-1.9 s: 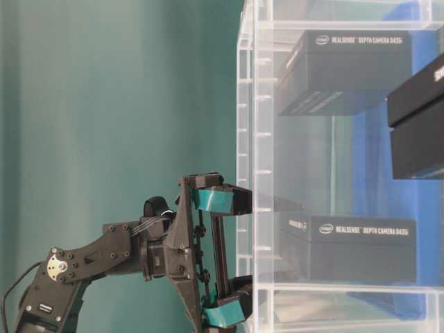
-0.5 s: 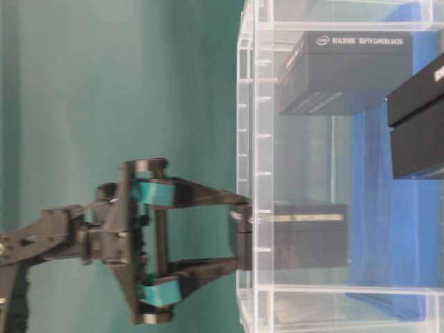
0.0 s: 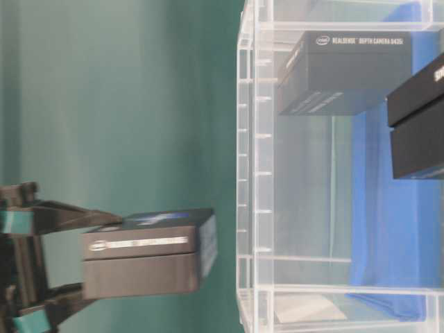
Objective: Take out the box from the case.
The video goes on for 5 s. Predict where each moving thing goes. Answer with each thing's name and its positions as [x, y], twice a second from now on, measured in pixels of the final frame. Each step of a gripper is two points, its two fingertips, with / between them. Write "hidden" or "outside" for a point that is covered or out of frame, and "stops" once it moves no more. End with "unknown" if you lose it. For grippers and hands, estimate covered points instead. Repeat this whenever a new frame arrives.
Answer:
black RealSense camera box: [149, 253] [135, 258] [120, 264] [108, 273] [101, 294] [95, 316] [97, 325] [235, 329] hidden hidden hidden
robot's left gripper: [125, 274]/[116, 225] [97, 280]/[87, 229] [96, 282]/[86, 230] [79, 296]/[70, 236] outside/[19, 260] outside outside outside outside outside outside

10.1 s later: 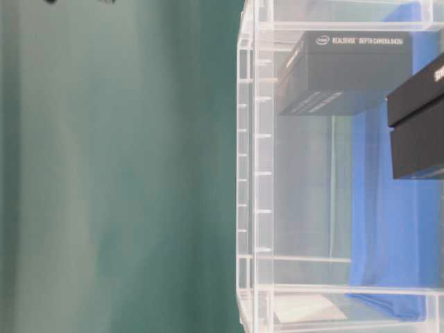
robot's right gripper: outside [192, 77]/[207, 5] [195, 120]/[208, 46] [195, 118]/[207, 44] [195, 118]/[207, 45] [221, 110]/[228, 36] [242, 118]/[251, 45] [259, 120]/[268, 47] [278, 121]/[285, 48] [291, 123]/[299, 51] [297, 119]/[304, 47]

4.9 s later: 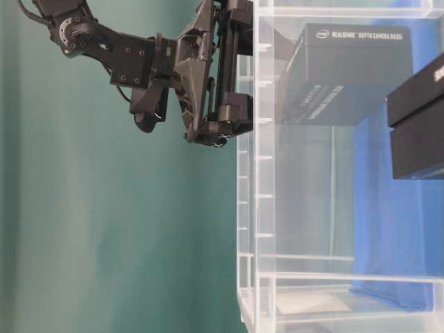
black RealSense camera box: [345, 75] [330, 75] [315, 75] [290, 73] [231, 62] [171, 52] [158, 50] [155, 49] [146, 39] [133, 18] [124, 5]
robot's right gripper: [297, 120]/[304, 47] [296, 111]/[302, 60] [281, 112]/[286, 61] [240, 111]/[245, 61] [167, 91]/[173, 40] [124, 86]/[130, 34] [124, 86]/[129, 34] [120, 88]/[127, 35] [106, 85]/[114, 23] [74, 26]/outside outside

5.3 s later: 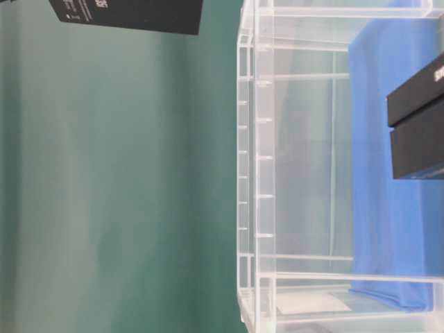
black RealSense camera box: [123, 3] [230, 1] hidden hidden hidden [420, 3] stops
robot's right gripper: outside outside outside outside outside outside outside [248, 2]/outside [149, 18]/outside outside outside

